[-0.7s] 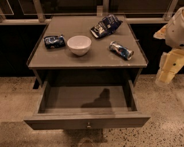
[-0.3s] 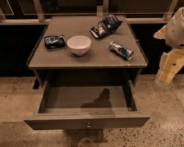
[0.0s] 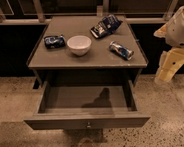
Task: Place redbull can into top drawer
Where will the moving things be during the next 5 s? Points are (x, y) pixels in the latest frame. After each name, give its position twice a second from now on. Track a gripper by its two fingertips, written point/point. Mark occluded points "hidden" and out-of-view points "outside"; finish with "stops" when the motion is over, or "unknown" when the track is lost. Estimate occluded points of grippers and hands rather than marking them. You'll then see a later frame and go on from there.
robot gripper: (160, 82)/(155, 34) (152, 67)/(155, 26) (146, 58)/(153, 21) (142, 55)/(151, 21) (137, 58)/(150, 28) (132, 60)/(143, 34) (126, 61)/(136, 41) (121, 63)/(130, 45) (120, 63)/(127, 48) (120, 61)/(125, 49) (120, 59)/(123, 51)

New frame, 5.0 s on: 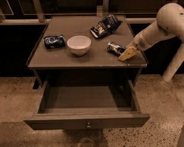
blue and silver redbull can: (119, 50) (118, 49) (122, 51) (130, 60) (133, 67) (131, 74) (123, 83) (117, 91) (114, 94) (111, 96) (110, 98)
robot gripper: (120, 59)/(123, 51) (121, 57)/(123, 50) (127, 58)/(128, 50) (136, 69)/(136, 60) (139, 77)/(140, 67) (137, 83)/(138, 74) (128, 93)/(130, 85) (122, 100)/(123, 92) (118, 103)/(120, 95) (116, 104)/(118, 96) (116, 105)/(117, 97)

